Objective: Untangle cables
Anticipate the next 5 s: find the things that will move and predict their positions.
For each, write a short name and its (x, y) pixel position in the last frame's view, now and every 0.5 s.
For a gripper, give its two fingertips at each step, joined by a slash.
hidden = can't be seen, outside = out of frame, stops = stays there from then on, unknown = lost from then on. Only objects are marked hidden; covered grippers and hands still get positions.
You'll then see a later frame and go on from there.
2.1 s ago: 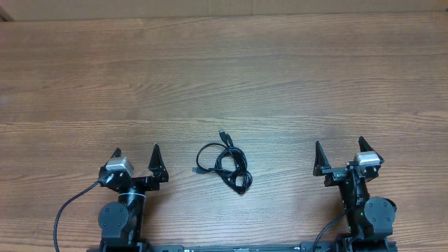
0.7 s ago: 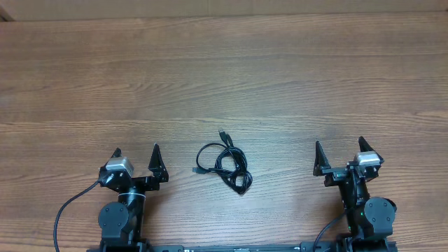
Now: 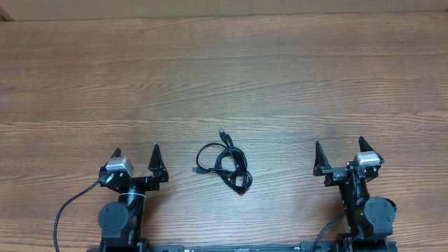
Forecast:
robot's left gripper: (122, 150)/(156, 145) (122, 150)/(156, 145) (121, 149)/(157, 146) (122, 150)/(157, 147) (120, 155)/(157, 153) (122, 152)/(160, 152) (129, 141)/(165, 142) (153, 130)/(187, 137) (171, 124)/(204, 137) (178, 121)/(210, 133) (191, 132)/(219, 142)

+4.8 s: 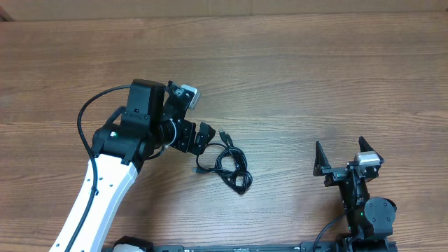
robot's left gripper: (184, 122)/(214, 133) (203, 141)/(226, 148) (202, 132)/(231, 149) (207, 138)/(234, 156) (223, 149)/(245, 164) (219, 150)/(251, 162) (216, 127)/(242, 148) (232, 149)/(241, 169) (232, 153)/(236, 173) (222, 154)/(227, 171) (226, 157)/(233, 176)

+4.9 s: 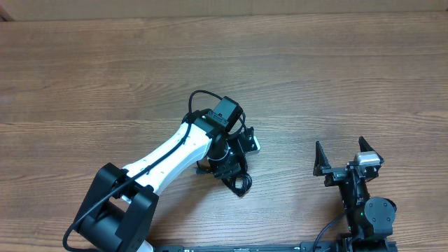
tangled black cable bundle: (229, 166) (228, 160) (227, 158) (229, 159) (229, 159) (228, 157) (227, 156) (227, 155) (227, 155) (227, 153) (231, 143)
robot's left gripper: (226, 155)/(233, 174) (220, 151)/(230, 173) (217, 149)/(230, 171) (225, 161)/(236, 179) (227, 161)/(235, 174) (225, 155)/(234, 171) (221, 146)/(233, 163) (210, 134)/(227, 153) (208, 142)/(225, 156) (213, 141)/(226, 150) (220, 144)/(220, 144)

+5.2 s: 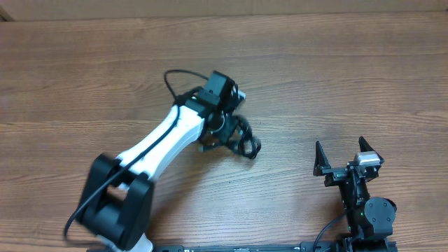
tangled black cable bundle: (234, 137) (238, 108) (235, 110) (245, 122) (257, 131) (262, 134) (268, 139) (283, 147) (291, 150) (295, 150) (296, 150)
robot's left gripper: (226, 126)/(226, 126) (222, 97)/(222, 97) (216, 105)/(216, 105) (232, 112)/(232, 112) (248, 119)/(248, 120) (255, 122)/(256, 122) (264, 129)/(264, 129) (272, 134)/(272, 134) (277, 137)/(277, 137) (280, 140)/(280, 140) (282, 139)/(282, 139)
robot's right gripper: (320, 143)/(358, 138) (320, 142)/(358, 138) (309, 146)/(339, 141) (306, 145)/(334, 142) (280, 146)/(297, 134) (278, 160)/(286, 140) (281, 152)/(283, 144) (282, 145)/(283, 141) (286, 137)/(287, 136) (301, 131)/(304, 131) (313, 132)/(316, 133)

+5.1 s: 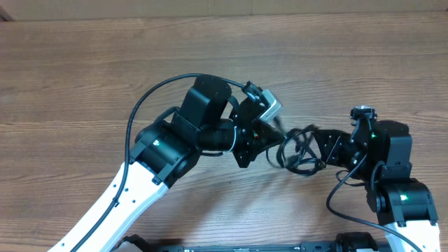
tangled black cable bundle: (297, 150) (289, 151) (289, 151) (289, 151) (289, 151) (289, 151) (289, 151) (289, 150) (286, 148) (280, 145) (274, 129)
robot's left gripper: (283, 139)/(283, 139) (271, 137)/(273, 138) (258, 122)/(270, 130) (265, 123)/(284, 136) (264, 128)/(282, 139) (265, 127)/(282, 137) (265, 125)/(282, 135) (265, 125)/(281, 134) (267, 129)/(278, 136) (272, 134)/(272, 134) (266, 103)/(266, 103)
robot's right gripper: (317, 133)/(320, 134) (313, 131)/(328, 135) (314, 131)/(341, 147) (320, 129)/(345, 149) (320, 129)/(345, 149) (320, 130)/(345, 151) (320, 130)/(345, 151) (319, 130)/(345, 151) (319, 131)/(345, 151) (319, 130)/(345, 151) (312, 131)/(340, 146)

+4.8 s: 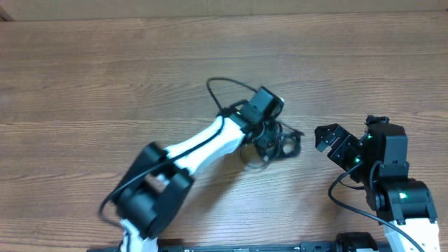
tangled black cable bundle: (274, 143) (274, 107) (275, 111) (271, 126) (277, 135) (269, 131) (266, 129) (275, 131) (289, 131) (288, 136) (277, 145)
robot's left gripper: (264, 126)/(264, 126) (265, 90)/(265, 90) (268, 98)/(268, 98) (263, 110)/(263, 111) (270, 124)/(270, 124) (259, 104)/(259, 105) (237, 98)/(237, 98) (214, 115)/(214, 115) (198, 114)/(206, 107) (193, 117)/(226, 111) (219, 122)/(246, 135)
robot's right gripper: (318, 132)/(345, 151) (299, 131)/(326, 140) (287, 134)/(309, 137) (288, 138)/(313, 140) (280, 153)/(293, 143) (283, 151)/(283, 151) (286, 147)/(286, 147) (296, 140)/(296, 140) (305, 138)/(305, 138) (291, 143)/(291, 143) (281, 157)/(281, 157)

